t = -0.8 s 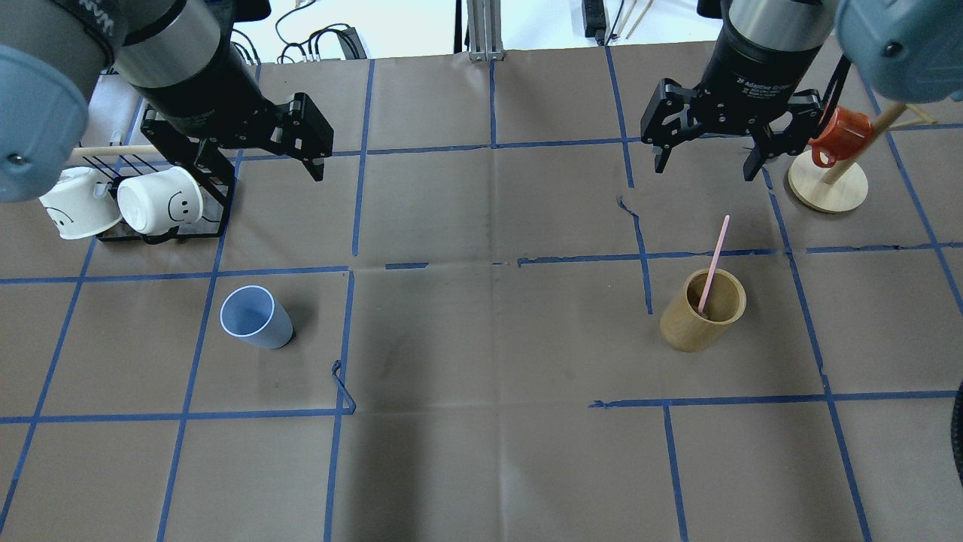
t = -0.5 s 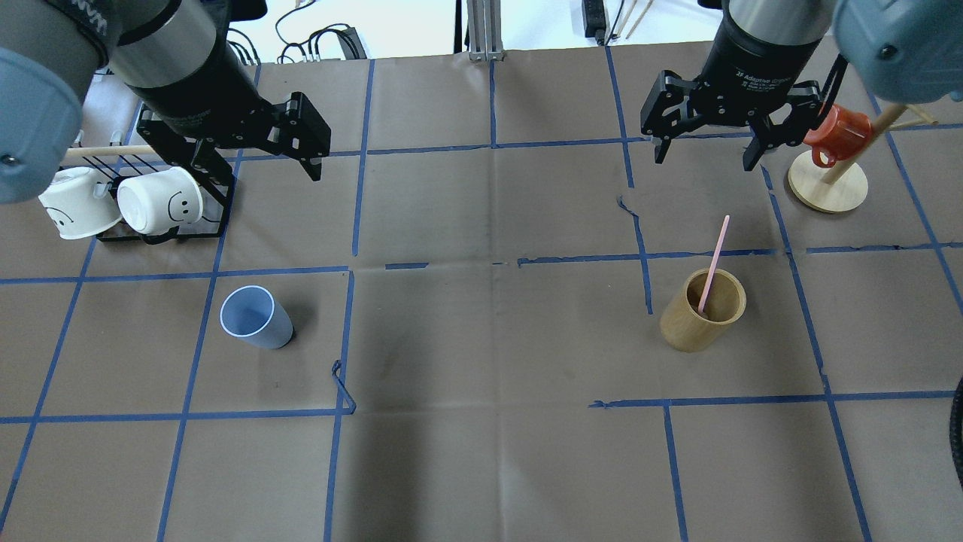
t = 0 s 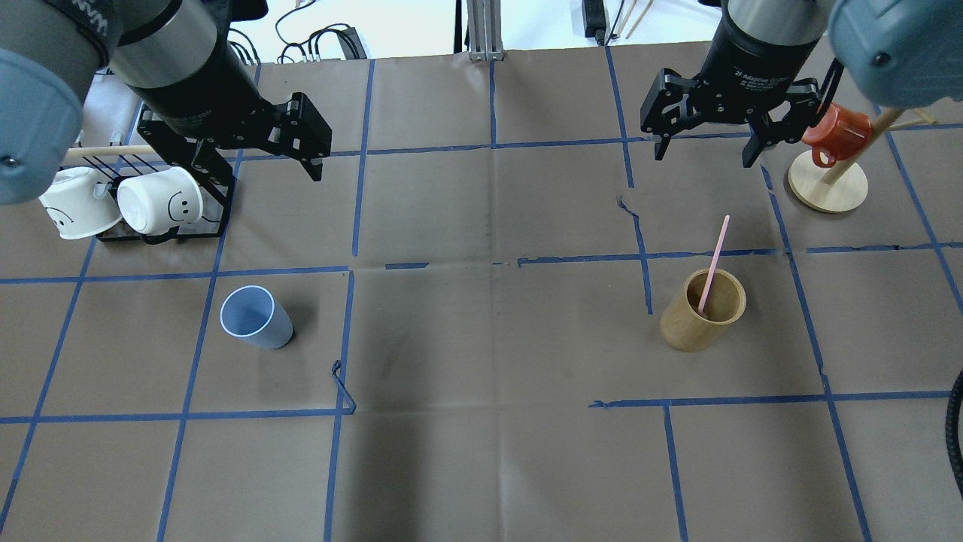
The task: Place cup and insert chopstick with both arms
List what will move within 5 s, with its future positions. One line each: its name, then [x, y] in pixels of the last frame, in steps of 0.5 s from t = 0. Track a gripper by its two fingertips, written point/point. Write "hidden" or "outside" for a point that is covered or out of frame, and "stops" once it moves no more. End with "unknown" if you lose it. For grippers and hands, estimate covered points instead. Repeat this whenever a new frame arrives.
light blue cup: [257, 318] [257, 318] [257, 318] [257, 318] [257, 318] [257, 318] [261, 307] [348, 268] [443, 235] [479, 240] [484, 241]
pink chopstick: [710, 275] [710, 275] [710, 275] [710, 275] [710, 275] [703, 277] [714, 262] [732, 233] [749, 209] [742, 216] [738, 219]
robot's left gripper: [232, 177]/[315, 173] [230, 180]/[313, 175] [231, 203]/[310, 201] [231, 263]/[298, 260] [251, 298]/[306, 297] [256, 305]/[297, 306] [277, 294]/[279, 294] [347, 236]/[349, 236] [461, 214]/[463, 214] [494, 226]/[497, 225] [479, 220]/[510, 211]
robot's right gripper: [661, 154]/[742, 161] [692, 155]/[771, 158] [705, 171]/[778, 178] [688, 214]/[754, 221] [689, 225]/[744, 230] [709, 235]/[713, 235] [721, 217]/[726, 217] [746, 155]/[751, 155] [761, 134]/[767, 134] [753, 139]/[758, 139] [748, 145]/[754, 145]

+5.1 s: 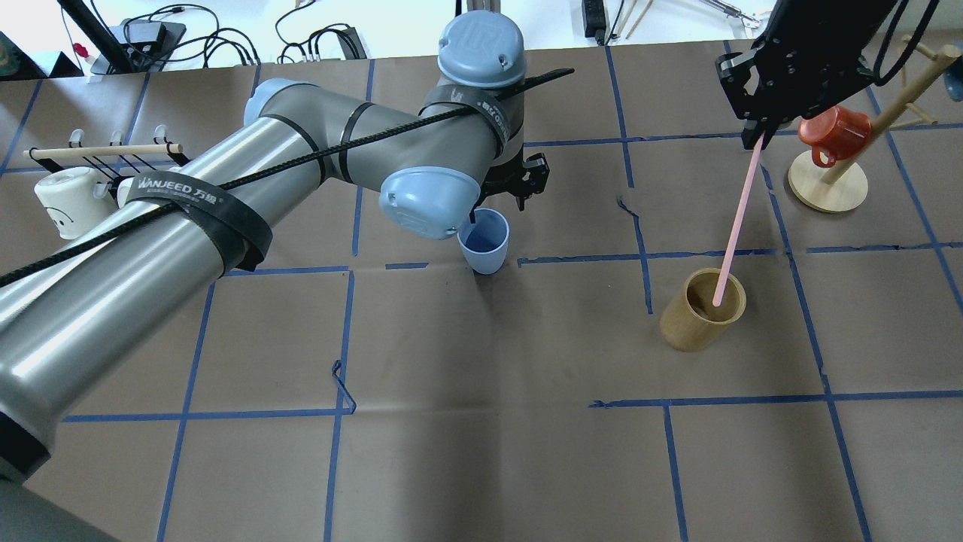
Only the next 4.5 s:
pink chopstick: [737, 220] [705, 199] [615, 149] [495, 149] [469, 160] [479, 172] [481, 187] [484, 198] [492, 205] [492, 205]
robot's left gripper: [472, 213]/[511, 203] [379, 164]/[448, 160] [257, 148]/[337, 150] [231, 158]/[312, 159] stops
robot's right gripper: [748, 144]/[753, 144] [724, 129]/[729, 129] [627, 82]/[632, 82] [504, 89]/[509, 90] [472, 104]/[476, 105] [483, 125]/[488, 125] [485, 142]/[489, 142] [480, 145]/[498, 148] [484, 112]/[544, 122] [582, 106]/[659, 110]

